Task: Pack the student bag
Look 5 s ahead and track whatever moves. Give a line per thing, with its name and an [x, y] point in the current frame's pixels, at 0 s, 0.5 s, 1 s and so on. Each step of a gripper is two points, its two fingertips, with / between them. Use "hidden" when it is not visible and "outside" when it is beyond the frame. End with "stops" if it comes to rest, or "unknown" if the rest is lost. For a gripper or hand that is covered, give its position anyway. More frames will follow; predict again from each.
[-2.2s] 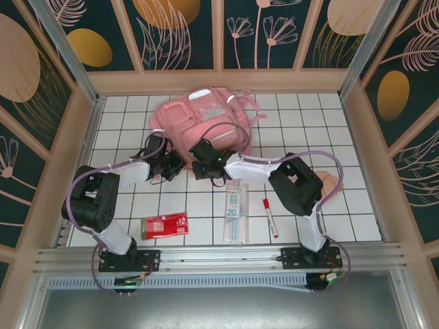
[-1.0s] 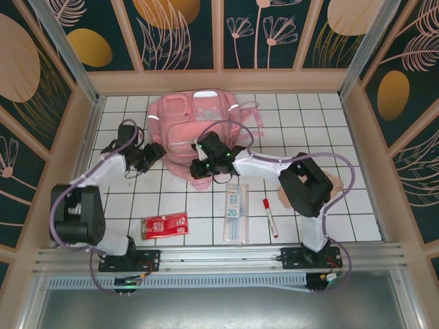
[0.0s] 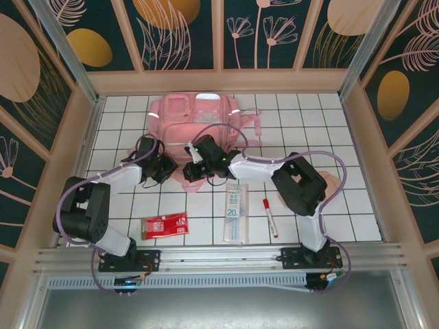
robot's left gripper: [174, 169]/[175, 168] [161, 164]/[161, 164] [140, 155]/[148, 149] [155, 175]/[165, 164] [157, 173]/[157, 173] [159, 173]/[159, 173] [150, 154]/[162, 150] [179, 144]/[195, 149] [184, 152]/[199, 157] [189, 152]/[198, 154] [194, 146]/[194, 146]
robot's right gripper: [185, 175]/[185, 175] [200, 174]/[200, 174] [200, 176]/[200, 176] [183, 177]/[183, 177] [196, 176]/[196, 176] [235, 155]/[235, 155] [240, 138]/[252, 138] [248, 135]/[264, 133] [237, 146]/[249, 140] [227, 145]/[234, 135] [222, 146]/[225, 135]

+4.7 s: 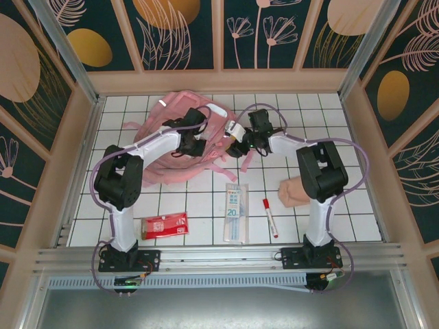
robot's left gripper: [195, 151]/[195, 151] [196, 145]/[196, 145] [197, 143]/[197, 143] [199, 142]/[199, 142] [198, 141]/[198, 141] [199, 139]/[199, 139] [200, 139]/[200, 139] [200, 137]/[200, 137] stops
robot's right gripper: [226, 149]/[231, 139] [219, 144]/[222, 133] [222, 148]/[223, 143] [221, 150]/[222, 147] [220, 150]/[220, 150] [222, 147]/[224, 141] [219, 144]/[219, 144] [221, 143]/[221, 143] [230, 131]/[234, 126] [223, 146]/[226, 139] [224, 144]/[224, 144]

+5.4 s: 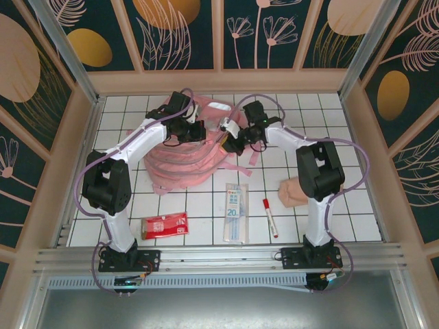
pink backpack: [192, 141] [194, 142] [196, 143] [196, 143] [197, 143] [197, 141] [197, 140] [201, 140] [209, 140] [216, 142] [230, 144]
robot's left gripper: [204, 137]/[204, 137] [207, 138]/[207, 138] [211, 137]/[211, 137] [212, 137]/[212, 137] [184, 157]/[193, 155] [184, 161]/[193, 162] [194, 160]/[203, 163] [199, 161]/[199, 161] [189, 156]/[189, 156] [197, 158]/[197, 158] [199, 158]/[199, 158]
robot's right gripper: [220, 148]/[220, 148] [193, 180]/[194, 179] [215, 169]/[215, 159] [209, 165]/[209, 155] [206, 167]/[205, 155] [204, 151]/[204, 151] [205, 140]/[205, 140] [207, 142]/[207, 142] [222, 141]/[222, 141] [218, 156]/[221, 138] [212, 157]/[212, 155]

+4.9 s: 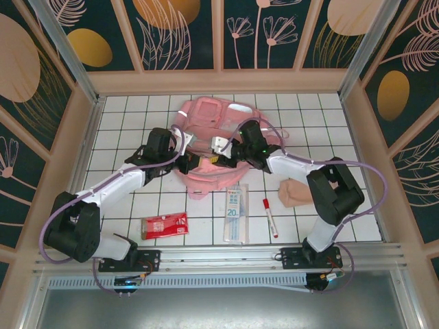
pink backpack: [219, 143] [230, 144] [230, 144] [230, 144] [230, 145] [230, 145] [229, 146] [229, 146] [227, 144] stops
robot's left gripper: [200, 159]/[200, 159] [184, 153]/[184, 153] [202, 156]/[209, 164] [204, 156]/[210, 163] [205, 161]/[205, 161] [196, 158]/[196, 159] [194, 151]/[199, 159] [193, 151]/[200, 163] [194, 155]/[200, 165] [200, 157]/[204, 163] [204, 156]/[209, 167]
robot's right gripper: [210, 159]/[211, 151] [222, 153]/[222, 153] [228, 154]/[228, 153] [227, 154]/[227, 154] [221, 160]/[221, 160] [221, 162]/[221, 162] [230, 170]/[229, 153] [227, 171]/[226, 161] [227, 148]/[228, 148] [225, 145]/[225, 145] [224, 147]/[224, 147]

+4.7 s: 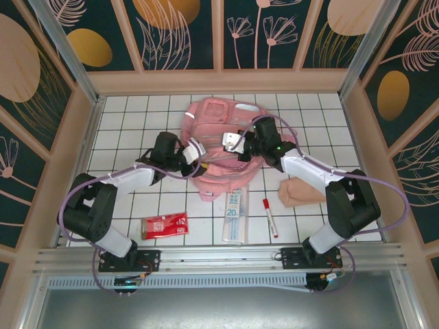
robot's left gripper: [203, 157]/[207, 166] [203, 153]/[211, 164] [197, 149]/[210, 157] [188, 150]/[202, 158] [190, 151]/[190, 151] [196, 154]/[197, 155] [187, 145]/[202, 150] [184, 149]/[198, 153] [159, 161]/[171, 160] [197, 162]/[202, 168] [204, 166]/[206, 169]
robot's right gripper: [225, 146]/[225, 146] [222, 146]/[222, 146] [217, 147]/[217, 147] [218, 149]/[218, 149] [212, 159]/[215, 137] [207, 148]/[208, 144] [217, 147]/[218, 144] [217, 150]/[218, 148] [230, 146]/[231, 144] [229, 147]/[230, 145] [223, 152]/[223, 150]

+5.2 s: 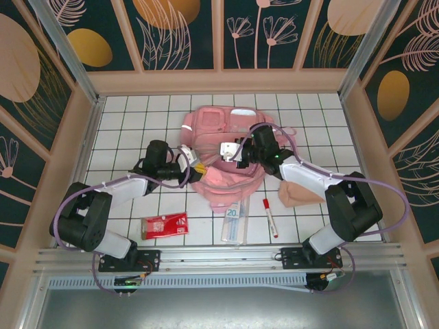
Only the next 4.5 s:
robot's left gripper: [205, 169]/[206, 172] [206, 172]/[206, 172] [194, 155]/[194, 155] [183, 159]/[186, 162] [193, 152]/[196, 163] [196, 162]/[197, 174] [198, 170]/[198, 170] [198, 159]/[199, 161] [196, 159]/[203, 160] [206, 180]/[214, 178]
robot's right gripper: [222, 153]/[223, 151] [221, 154]/[221, 152] [224, 149]/[224, 147] [226, 148]/[226, 146] [224, 169]/[224, 157] [218, 176]/[219, 164] [220, 170]/[220, 170] [223, 174]/[225, 152] [228, 148]/[243, 133] [234, 179]/[238, 158]

